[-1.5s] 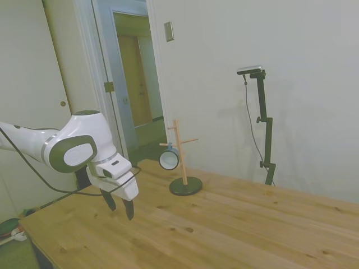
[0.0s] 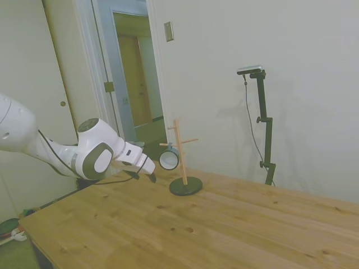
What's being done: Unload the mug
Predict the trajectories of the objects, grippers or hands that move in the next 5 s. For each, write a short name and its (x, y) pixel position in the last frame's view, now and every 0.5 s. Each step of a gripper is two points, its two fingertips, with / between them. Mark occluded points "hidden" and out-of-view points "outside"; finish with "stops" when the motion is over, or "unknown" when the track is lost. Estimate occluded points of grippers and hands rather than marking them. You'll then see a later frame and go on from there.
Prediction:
blue enamel mug: (169, 158) (169, 158) (169, 158) (169, 158) (169, 157) (168, 156) (167, 156) (166, 155) (162, 154) (157, 152) (153, 150)
gripper: (154, 182)/(139, 179) (160, 164)/(145, 163) (160, 163)/(146, 162) (165, 163)/(151, 161) (165, 154)/(150, 153) (166, 155)/(151, 154) (164, 155)/(154, 154) (162, 154)/(159, 154) (159, 153)/(159, 153) (153, 152)/(153, 152) (145, 150)/(145, 150)

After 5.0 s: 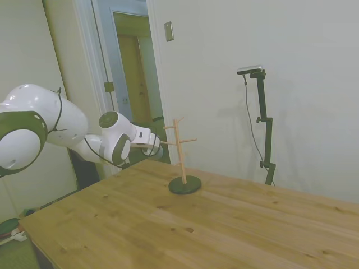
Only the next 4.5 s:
blue enamel mug: (153, 150) (145, 160) (141, 172) (140, 186) (137, 199) (145, 205) (149, 208) stops
gripper: (145, 150)/(145, 150) (135, 160)/(135, 160) (137, 173)/(137, 173) (132, 187)/(132, 187) (128, 199)/(128, 199) (138, 204)/(138, 204) (144, 206)/(144, 206) (144, 205)/(142, 205) (149, 199)/(141, 196) (148, 198)/(133, 194)

